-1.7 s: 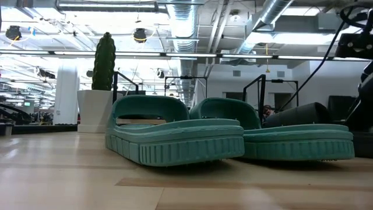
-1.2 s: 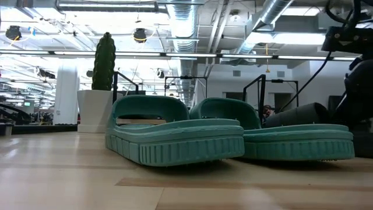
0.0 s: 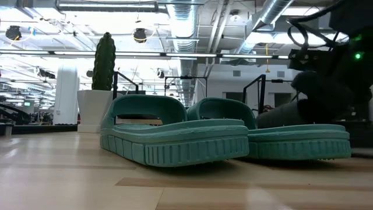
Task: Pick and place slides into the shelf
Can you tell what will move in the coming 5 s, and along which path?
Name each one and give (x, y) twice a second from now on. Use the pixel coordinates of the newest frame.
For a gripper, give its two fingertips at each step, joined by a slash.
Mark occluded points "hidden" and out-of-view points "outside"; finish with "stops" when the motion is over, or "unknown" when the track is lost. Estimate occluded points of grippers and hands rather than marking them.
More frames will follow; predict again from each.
black slide sandal: (294, 117) (304, 70) (299, 28) (254, 10) (245, 1) hidden hidden (210, 1) (191, 2) (190, 1) hidden
robot's right gripper: (307, 135)/(307, 135) (317, 97)/(317, 97) (283, 40)/(283, 40) (249, 8)/(249, 8) outside outside outside outside (192, 1)/(192, 1) outside outside

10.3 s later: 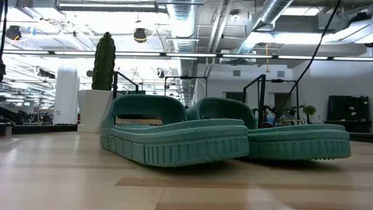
black slide sandal: hidden hidden (153, 8) (159, 18) (158, 32) (164, 53) (165, 69) (163, 78) (162, 85) (162, 90) (162, 91)
robot's left gripper: outside outside outside outside (154, 5)/(153, 3) (161, 30)/(160, 29) (162, 52)/(162, 51) (164, 60)/(163, 59) (162, 61)/(162, 61) (164, 70)/(164, 69) (164, 71)/(163, 70)
robot's right gripper: outside outside outside outside (229, 12)/(232, 8) (233, 9)/(236, 5) outside outside stops

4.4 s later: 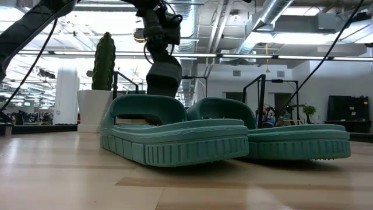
black slide sandal: (161, 90) (162, 90) (163, 91) (163, 92) (163, 96) (162, 100) (164, 109) (163, 114) stops
robot's left gripper: (163, 70)/(163, 69) (163, 71)/(162, 70) (165, 72)/(164, 71) (164, 73)/(164, 72) (161, 84)/(160, 84) (165, 84)/(164, 83) (165, 84)/(163, 84) (164, 84)/(162, 85) (170, 45)/(172, 45) outside outside
robot's right gripper: outside outside outside outside outside outside outside outside outside (230, 7)/(232, 7) (197, 18)/(197, 18)

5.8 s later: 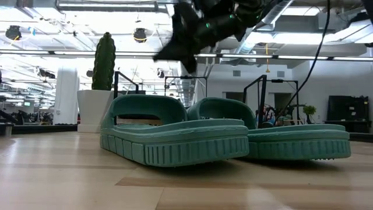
robot's right gripper: (153, 57)/(153, 57) (156, 78)/(156, 78) (144, 99)/(144, 99) (157, 108)/(157, 108) (159, 109)/(159, 109) (161, 109)/(161, 109) (160, 109)/(160, 109) (155, 62)/(155, 62) (202, 9)/(202, 9) (213, 8)/(213, 8) (250, 11)/(250, 11)

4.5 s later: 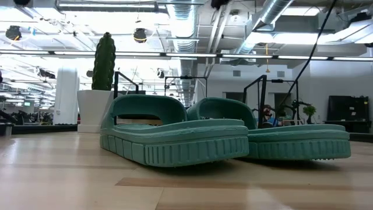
robot's left gripper: outside outside (103, 10)/outside outside (116, 26)/(113, 16) (128, 55)/(128, 44) (137, 54)/(138, 50) (138, 36)/(138, 36) (156, 27)/(156, 27) (185, 5)/(185, 5) outside
robot's right gripper: (213, 8)/(213, 8) (250, 11)/(250, 11) outside outside outside outside outside outside outside outside outside

